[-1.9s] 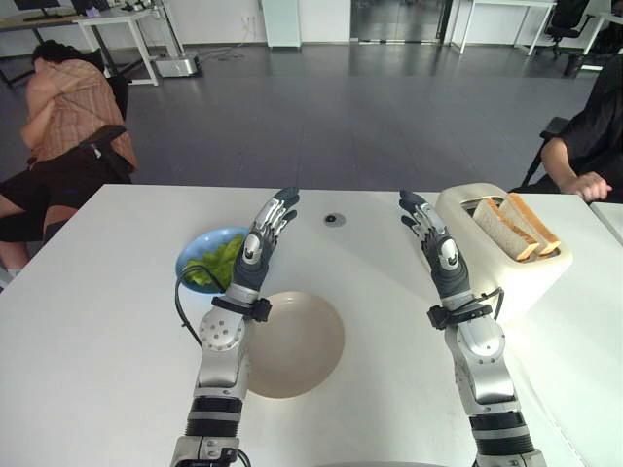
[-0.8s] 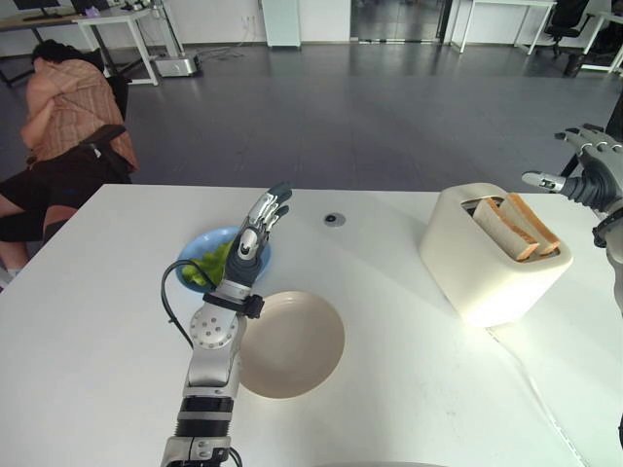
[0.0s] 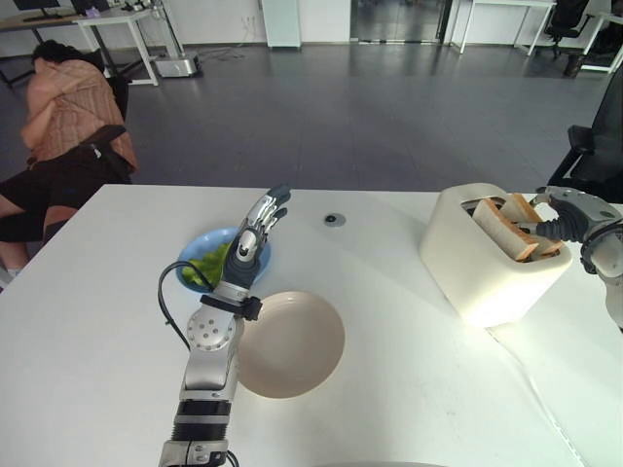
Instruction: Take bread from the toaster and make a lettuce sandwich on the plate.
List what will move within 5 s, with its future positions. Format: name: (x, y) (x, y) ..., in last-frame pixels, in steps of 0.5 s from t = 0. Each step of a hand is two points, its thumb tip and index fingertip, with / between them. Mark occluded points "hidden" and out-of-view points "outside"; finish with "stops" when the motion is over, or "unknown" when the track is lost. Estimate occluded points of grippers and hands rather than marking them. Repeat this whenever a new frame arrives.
white bread slice: (527, 231) (511, 181) (402, 166) (326, 277) (318, 305) (292, 324) (266, 343) (260, 353) (256, 361) stops
green lettuce leaf: (216, 262) (216, 262) (216, 262) (216, 262) (216, 262) (216, 262) (216, 262) (216, 262) (216, 262) (217, 261) (226, 254)
beige plate: (288, 344) (288, 344) (288, 344) (276, 353) (256, 361) (252, 362) stops
left robot hand: (248, 237)/(285, 187) (246, 237)/(284, 187) (224, 230)/(255, 185) (159, 196)/(175, 145) (149, 190)/(163, 137) (156, 191)/(171, 139) (163, 193)/(178, 141) (165, 193)/(179, 142) (183, 205)/(189, 156) (240, 254)/(219, 222) (228, 269)/(226, 248)
right robot hand: (516, 227)/(532, 200) (521, 172)/(534, 141) (429, 151)/(433, 121) (336, 262)/(327, 242) (321, 285)/(310, 269) (296, 301)/(281, 285) (269, 313)/(250, 296) (255, 299)/(233, 276) (266, 263)/(240, 234) (357, 163)/(322, 133) (360, 161)/(323, 129)

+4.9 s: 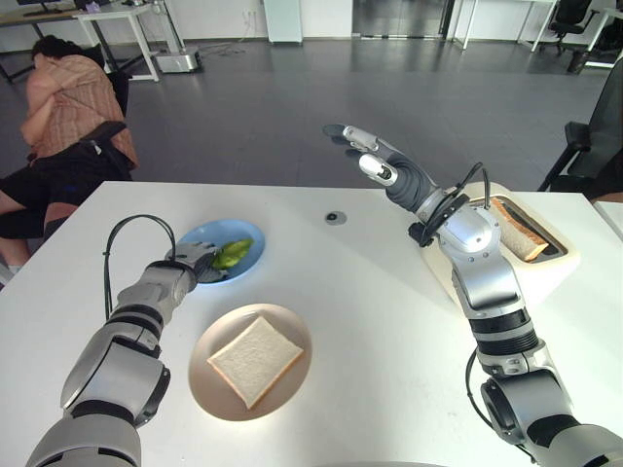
white bread slice: (510, 235) (510, 235) (510, 235) (510, 235) (510, 235) (510, 235) (510, 235) (510, 235) (510, 235) (486, 209) (447, 165)
green lettuce leaf: (222, 257) (230, 251) (231, 250) (235, 248) (240, 244) (269, 271) (271, 327) (262, 348) stops
left robot hand: (227, 274)/(220, 253) (233, 244)/(241, 220) (243, 249)/(236, 219) (240, 254)/(227, 229) (226, 243)/(227, 227) (249, 266)/(257, 254) (251, 323)/(262, 310) (251, 334)/(270, 305) (221, 257)/(236, 219) (199, 210)/(209, 174) (198, 212)/(209, 176)
right robot hand: (360, 161)/(323, 129) (361, 160)/(324, 129) (361, 162)/(325, 131) (359, 165)/(324, 134) (358, 167)/(323, 136) (362, 165)/(328, 135) (363, 165)/(330, 135) (372, 160)/(339, 130) (437, 176)/(440, 144) (463, 171)/(486, 137) (440, 142)/(457, 107)

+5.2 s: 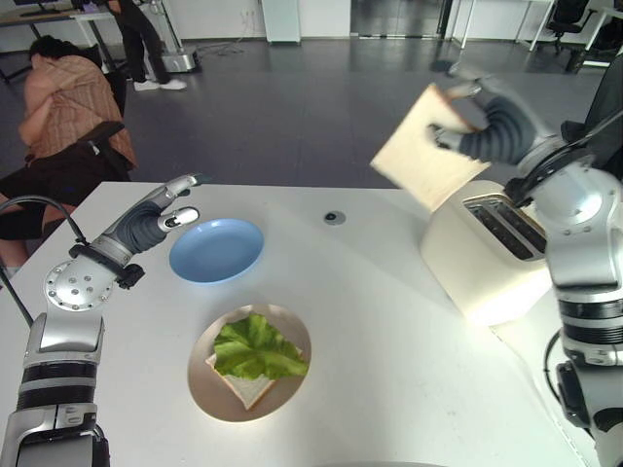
white bread slice: (256, 361) (256, 361) (256, 361) (252, 366) (254, 364) (256, 363) (257, 360) (248, 349) (241, 351) (247, 358) (258, 353)
white bread slice: (431, 148) (300, 286) (265, 316) (258, 343) (260, 346) (262, 348) (264, 344) (259, 339) (255, 343) (265, 352) (276, 345)
beige plate: (250, 362) (250, 362) (250, 362) (249, 366) (251, 364) (252, 364) (253, 362) (244, 350) (238, 351) (247, 359) (260, 352)
left robot hand: (198, 213)/(209, 177) (194, 209)/(202, 172) (195, 208)/(204, 171) (199, 214)/(210, 174) (268, 329)/(321, 269) (261, 343)/(324, 305) (240, 339)/(301, 329) (247, 328)/(291, 325) (249, 326)/(292, 318) (210, 281)/(263, 266) (208, 313)/(249, 299)
right robot hand: (430, 130)/(445, 94) (293, 264)/(290, 236) (260, 292)/(259, 270) (253, 319)/(251, 297) (259, 321)/(255, 300) (260, 322)/(255, 300) (262, 318)/(255, 298) (263, 301)/(263, 292) (294, 180)/(273, 177) (327, 211)/(313, 204) (352, 282)/(340, 273)

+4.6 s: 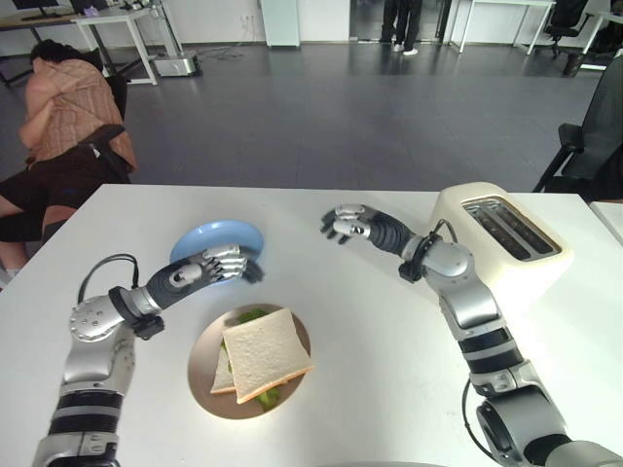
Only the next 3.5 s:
white bread slice: (249, 360) (260, 351) (270, 341) (293, 313) (314, 276) (323, 258) stops
white bread slice: (268, 354) (278, 343) (289, 331) (309, 304) (329, 268) (337, 247) stops
green lettuce leaf: (256, 355) (267, 345) (278, 334) (299, 307) (320, 271) (329, 251) stops
beige plate: (249, 361) (262, 350) (275, 339) (297, 312) (318, 276) (327, 256) stops
left robot hand: (201, 270)/(255, 253) (210, 323)/(248, 311) (220, 377)/(240, 368) (247, 374)/(259, 367) (292, 335)/(300, 327) (314, 312)/(322, 303) (271, 281)/(309, 245) (200, 243)/(268, 181)
right robot hand: (334, 226)/(322, 218) (356, 296)/(345, 287) (379, 367)/(367, 357) (373, 376)/(362, 365) (348, 328)/(341, 318) (341, 301)/(335, 292) (400, 250)/(376, 229) (476, 220)/(419, 170)

